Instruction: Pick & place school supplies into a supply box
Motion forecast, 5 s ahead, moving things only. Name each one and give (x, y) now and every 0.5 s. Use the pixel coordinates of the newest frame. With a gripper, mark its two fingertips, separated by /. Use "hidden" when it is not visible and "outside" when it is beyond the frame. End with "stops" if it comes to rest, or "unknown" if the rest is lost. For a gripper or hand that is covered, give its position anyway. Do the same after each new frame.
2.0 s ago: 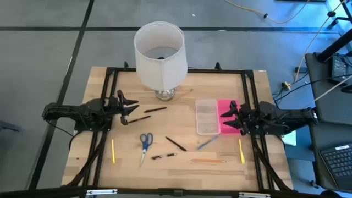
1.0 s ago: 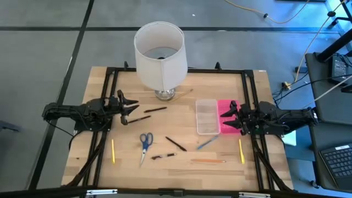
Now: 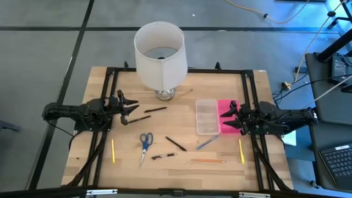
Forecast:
robot's right gripper: (223, 123)/(221, 116) (223, 123)/(221, 116) (223, 123)/(221, 116) (222, 120)/(220, 114) (223, 120)/(221, 116) (226, 122)/(227, 118) (239, 139)/(245, 136) (242, 154)/(248, 151) (242, 156)/(248, 154) (240, 158)/(246, 156) (240, 161)/(246, 158)

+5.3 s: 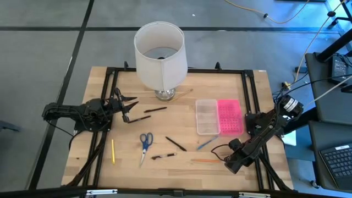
yellow pen: hidden hidden hidden hidden (215, 126) hidden hidden hidden hidden (210, 118) (210, 118)
robot's right gripper: (238, 160)/(244, 157) (238, 159)/(243, 157) (240, 158)/(241, 158) (226, 152)/(227, 151) (213, 122)/(214, 121) (212, 121)/(214, 121) (213, 122)/(215, 121) (212, 122)/(216, 121) (192, 123)/(194, 120) (183, 144)/(183, 140) (182, 151)/(183, 143)

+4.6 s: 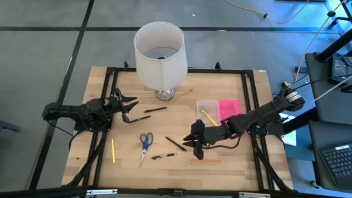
robot's right gripper: (183, 144)/(183, 141) (182, 153)/(183, 145) (189, 167)/(186, 157) (198, 161)/(196, 152) (200, 156)/(199, 148) (201, 152)/(200, 144) (201, 153)/(202, 145) (202, 152)/(202, 145) (202, 150)/(202, 148) (202, 150)/(202, 148) (196, 132)/(197, 131)

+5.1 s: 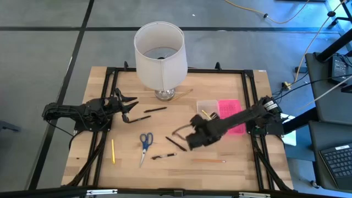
robot's right gripper: (200, 126)/(201, 125) (206, 114)/(208, 113) (206, 115)/(208, 114) (206, 115)/(208, 115) (199, 117)/(201, 116) (200, 116)/(202, 115) (202, 117)/(203, 117) (201, 117)/(203, 116) (202, 117)/(206, 115) (200, 126)/(204, 123) (214, 160)/(216, 155)

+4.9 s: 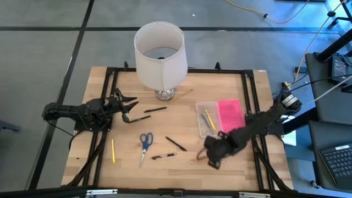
robot's right gripper: (211, 156)/(213, 151) (223, 166)/(224, 161) (227, 164)/(227, 160) (226, 164)/(227, 160) (226, 163)/(226, 159) (225, 164)/(226, 159) (225, 164)/(226, 160) (225, 163)/(226, 161) (225, 163)/(226, 163) (223, 166)/(223, 165) (226, 164)/(226, 163)

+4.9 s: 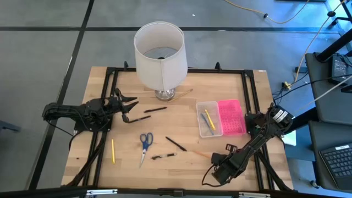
orange pencil: (209, 157) (214, 150) (213, 136) (212, 125) hidden hidden hidden hidden hidden (205, 122) (205, 122)
robot's right gripper: (226, 164)/(226, 164) (224, 156)/(224, 156) (222, 143)/(222, 143) (217, 133)/(217, 132) (216, 129)/(216, 128) (220, 131)/(221, 131) (216, 130)/(217, 130) (214, 130)/(215, 129) (183, 138)/(186, 133) (182, 148)/(183, 143) (182, 149)/(184, 144)

